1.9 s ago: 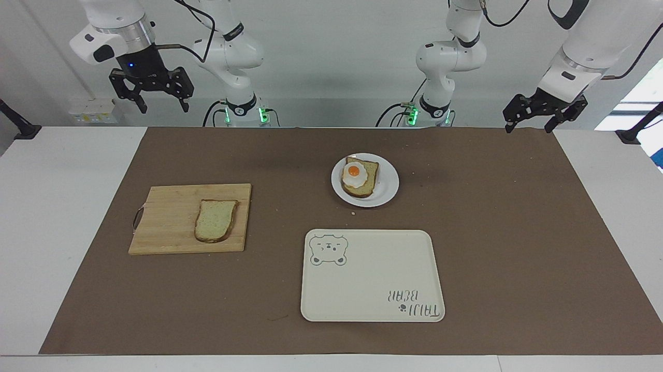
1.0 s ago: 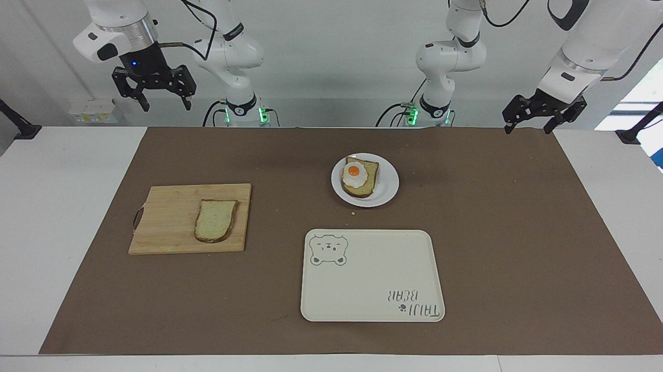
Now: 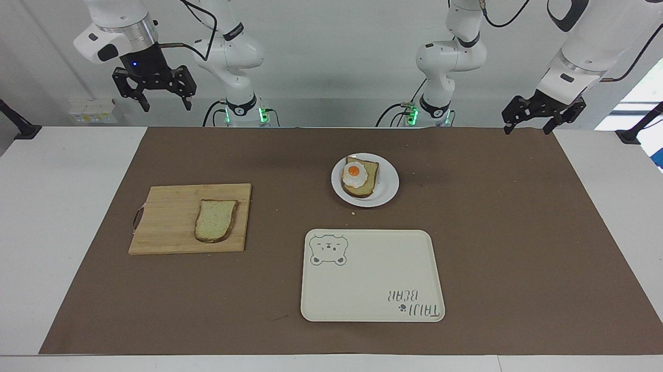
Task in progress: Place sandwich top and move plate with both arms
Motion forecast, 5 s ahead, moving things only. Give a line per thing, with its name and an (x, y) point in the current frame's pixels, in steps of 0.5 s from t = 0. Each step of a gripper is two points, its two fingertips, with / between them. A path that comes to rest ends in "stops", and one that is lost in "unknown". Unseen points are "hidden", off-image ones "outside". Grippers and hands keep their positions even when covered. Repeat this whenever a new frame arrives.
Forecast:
robot's left gripper: (509, 131)/(545, 131) (508, 131)/(544, 131) (508, 131)/(544, 131) (507, 131)/(544, 130) (506, 131)/(542, 131) (505, 131)/(541, 131) (502, 132)/(538, 133) (502, 132)/(538, 133) (502, 131)/(537, 132) (499, 130)/(533, 133) (494, 130)/(527, 136)
robot's right gripper: (149, 109)/(187, 108) (149, 109)/(187, 108) (149, 109)/(187, 108) (151, 110)/(190, 108) (164, 131)/(201, 128) (185, 162)/(218, 158) (190, 192)/(222, 189) (180, 209)/(209, 206) (182, 216)/(210, 214) (184, 220)/(211, 217) (196, 221)/(208, 220)

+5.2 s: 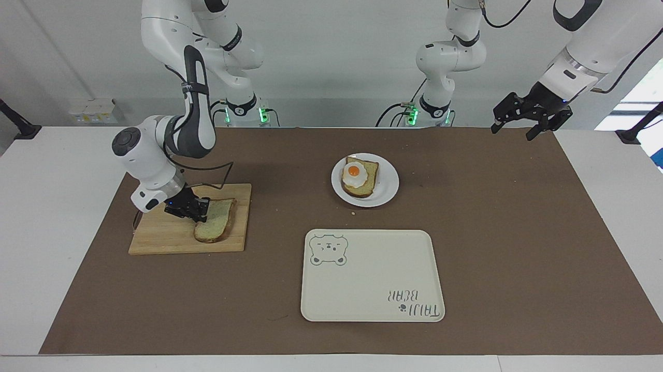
plain bread slice: (214, 220) (215, 220) (216, 221) (228, 205) (265, 194) (308, 186) (345, 178) (363, 178) stops
robot's left gripper: (495, 131)/(528, 137) (497, 132)/(527, 141) (493, 135)/(522, 146) (490, 140)/(519, 151) (488, 143)/(516, 154) (488, 143)/(516, 154) (487, 145)/(515, 157) (494, 145)/(521, 157) (490, 149)/(517, 162) (488, 155)/(514, 168) (473, 163)/(496, 178)
robot's right gripper: (198, 221)/(204, 220) (199, 221)/(201, 220) (198, 219)/(200, 219) (206, 201)/(207, 200) (252, 195)/(254, 194) (291, 187)/(292, 187) (330, 178)/(331, 178) (349, 178)/(351, 178) (353, 179)/(354, 178) (347, 181)/(356, 179) (327, 184)/(354, 177)

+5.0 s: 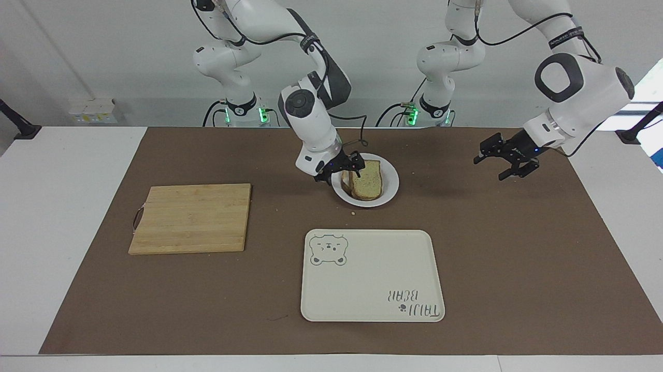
plain bread slice: (366, 180) (365, 179) (365, 179) (365, 179) (364, 177) (372, 181) (378, 198) (378, 229) (379, 256) (370, 265) (368, 267)
white round plate: (365, 180) (365, 180) (365, 180) (365, 180) (365, 179) (372, 185) (377, 202) (378, 232) (380, 257) (370, 267) (368, 269)
bread slice with fried egg: (359, 178) (359, 178) (359, 178) (359, 178) (358, 177) (366, 181) (371, 199) (371, 229) (371, 255) (363, 265) (360, 266)
robot's left gripper: (476, 163)/(499, 177) (435, 178)/(452, 194) (401, 178)/(416, 192) (392, 178)/(402, 187) (385, 180)/(388, 183) (393, 186)/(394, 187) (401, 203)/(402, 203) (404, 227)/(405, 227) (406, 252)/(406, 253) (392, 259)/(394, 260) (401, 261)/(416, 266)
robot's right gripper: (330, 184)/(357, 177) (284, 180)/(313, 174) (244, 163)/(275, 161) (195, 148)/(227, 148) (166, 137)/(201, 138) (155, 121)/(191, 123) (140, 93)/(180, 94) (138, 109)/(177, 111) (143, 110)/(181, 112) stops

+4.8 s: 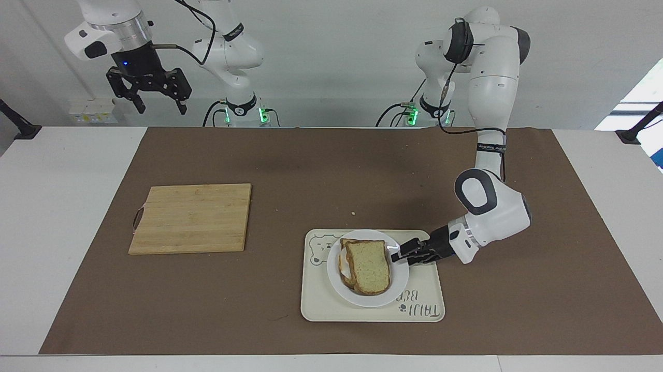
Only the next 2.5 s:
robot's left gripper: (394, 260)/(405, 263) (422, 260)/(441, 264) (453, 240)/(481, 242) (512, 200)/(544, 199) (526, 152)/(560, 150) (526, 132)/(561, 130)

